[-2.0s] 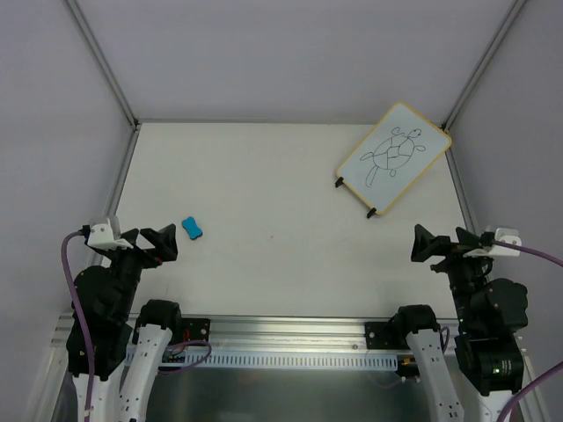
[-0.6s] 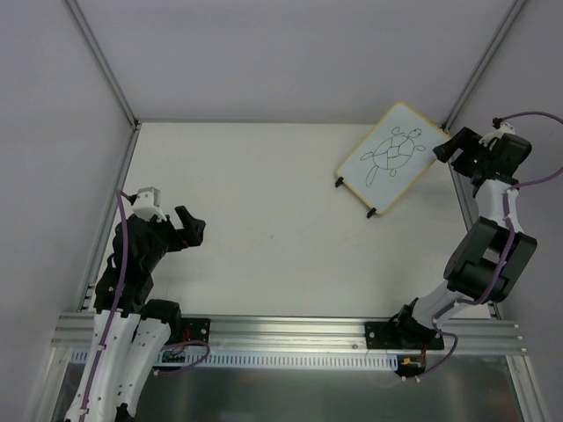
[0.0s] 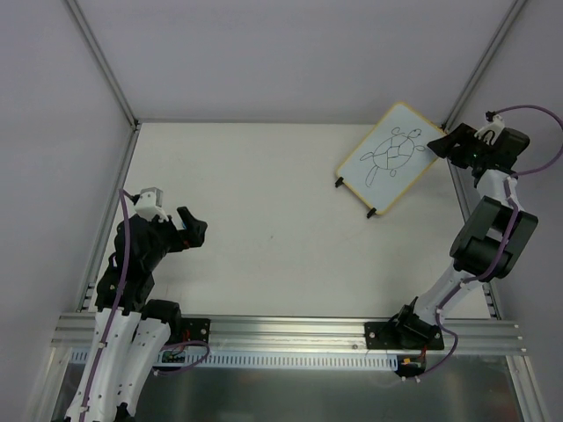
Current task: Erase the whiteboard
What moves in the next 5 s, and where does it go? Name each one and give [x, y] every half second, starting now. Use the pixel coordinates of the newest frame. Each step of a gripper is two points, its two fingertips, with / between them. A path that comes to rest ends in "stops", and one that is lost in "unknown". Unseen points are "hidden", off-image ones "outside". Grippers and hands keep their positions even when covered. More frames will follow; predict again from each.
yellow-framed whiteboard: [392, 158] [392, 158] [392, 157] [392, 150] [393, 135] [368, 139] [329, 177] [313, 188] [309, 188] stops
blue eraser: [192, 229] [192, 229] [192, 229] [192, 229] [192, 229] [192, 229] [192, 229] [192, 229] [192, 228] [196, 227] [215, 216]
robot's left gripper: [177, 226]/[205, 223] [178, 226]/[206, 223] [178, 226]/[206, 223] [179, 227]/[207, 223] [179, 227]/[207, 223] [177, 228]/[205, 222] [178, 226]/[204, 213] [181, 230]/[202, 216] [185, 226]/[202, 215] [188, 227]/[200, 220] [221, 208]/[222, 208]
robot's right gripper: [430, 143]/[443, 150] [432, 141]/[440, 144] [433, 141]/[435, 142] [433, 135]/[433, 135] [441, 117]/[442, 117] [411, 128]/[411, 128] [360, 170]/[360, 170] [345, 172]/[345, 172] stops

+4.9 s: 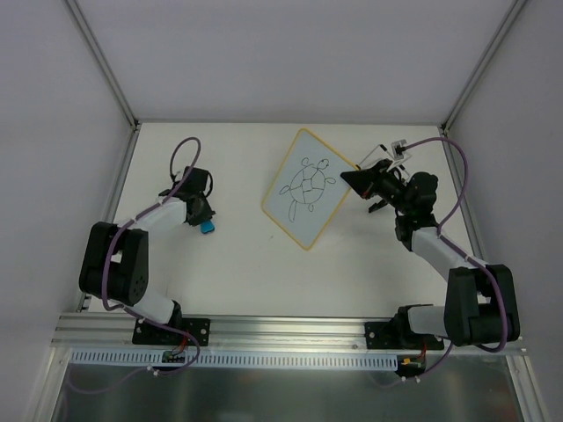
blue eraser: [205, 222] [251, 193] [293, 167] [328, 167] [301, 150] [316, 168] [320, 175] [298, 169] [303, 176] [315, 186] [287, 185]
robot's left gripper: [206, 218]/[207, 218] [273, 174]/[275, 174] [294, 163]/[296, 164] [329, 163]/[332, 164] [302, 147]/[305, 147] [315, 163]/[318, 164] [329, 175]/[333, 176] [285, 164]/[288, 164] [303, 169]/[306, 169] [318, 183]/[321, 183] [280, 179]/[283, 178]

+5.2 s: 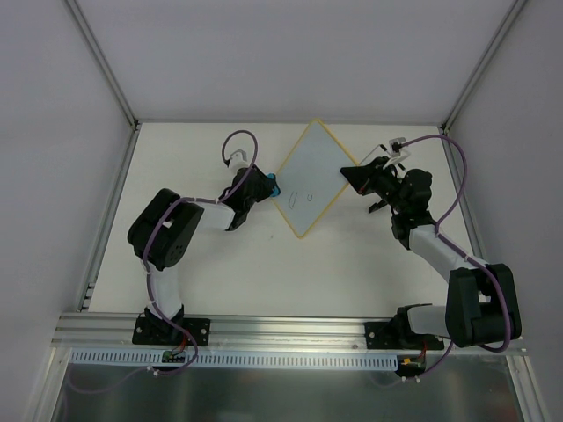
blue eraser: [273, 185] [288, 185] [312, 186] [324, 188] [319, 183] [293, 172] [284, 190] [296, 204] [295, 210] [287, 211] [292, 206]
robot's left gripper: [272, 183]/[275, 181] [290, 181]/[294, 180] [318, 184]/[322, 184] [326, 185]/[330, 186] [327, 184]/[331, 186] [291, 164]/[295, 164] [283, 190]/[286, 189] [293, 199]/[297, 198] [308, 213]/[312, 213] [286, 208]/[289, 208] [290, 203]/[293, 202]

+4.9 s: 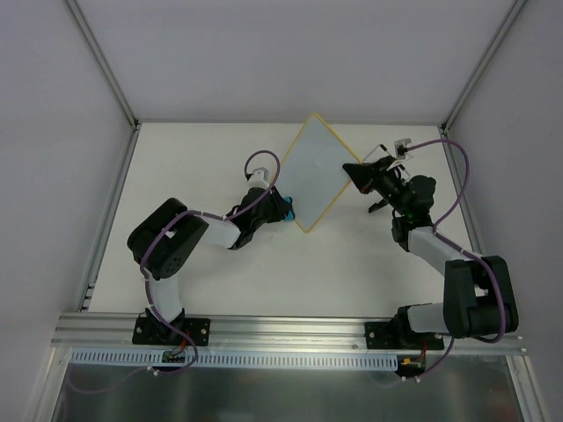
yellow-framed whiteboard: [314, 172] [318, 170] [316, 173] [314, 176] [309, 189] [305, 199] [315, 192] [369, 138] [400, 132] [403, 139] [402, 146]
blue eraser: [288, 208] [304, 199] [315, 193] [326, 187] [285, 191] [243, 202] [213, 223] stops
robot's left gripper: [288, 205]/[291, 204] [305, 196]/[309, 196] [335, 189]/[339, 190] [328, 184]/[332, 185] [287, 173]/[291, 173] [240, 194]/[244, 193] [210, 220]/[214, 218] [199, 224]/[225, 214] [180, 192]/[211, 188] [173, 205]/[205, 204] [171, 205]/[203, 203]
robot's right gripper: [344, 165]/[344, 165] [348, 163]/[348, 163] [349, 164]/[349, 164] [347, 169]/[347, 169] [343, 179]/[343, 179] [339, 188]/[339, 188] [355, 173]/[355, 173] [415, 126]/[415, 126] [450, 120]/[450, 120] [445, 127]/[445, 127] [442, 134]/[442, 134]

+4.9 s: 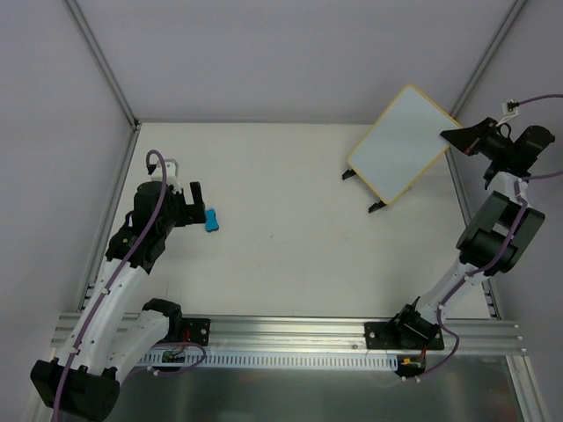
yellow-framed whiteboard: [402, 144] [400, 151] [399, 154] [399, 154] [400, 154] [402, 155] [402, 155] stops
robot's right gripper: [443, 132]/[443, 132] [438, 141]/[438, 141] [434, 144]/[438, 146] [436, 152]/[437, 153] [437, 155]/[437, 155] [438, 157]/[438, 157] [438, 157]/[438, 157] [439, 157]/[439, 157] [439, 156]/[440, 157] [441, 159]/[441, 160] [440, 159]/[441, 161]

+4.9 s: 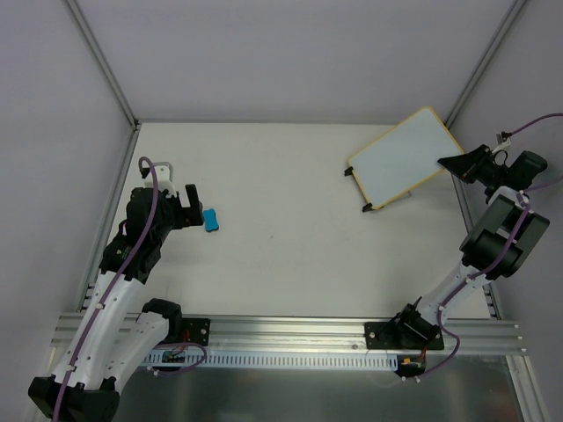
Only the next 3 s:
robot's left gripper: [168, 205]/[200, 203] [168, 205]/[200, 203] [167, 204]/[199, 203] [163, 204]/[196, 202] [149, 201]/[184, 199] [132, 216]/[169, 214] [138, 226]/[173, 224]
robot's right gripper: [440, 159]/[441, 161] [438, 160]/[442, 164] [440, 163]/[448, 173] [446, 172]/[465, 186] [414, 187]/[451, 185] [412, 229]/[451, 226] [410, 231]/[449, 229]

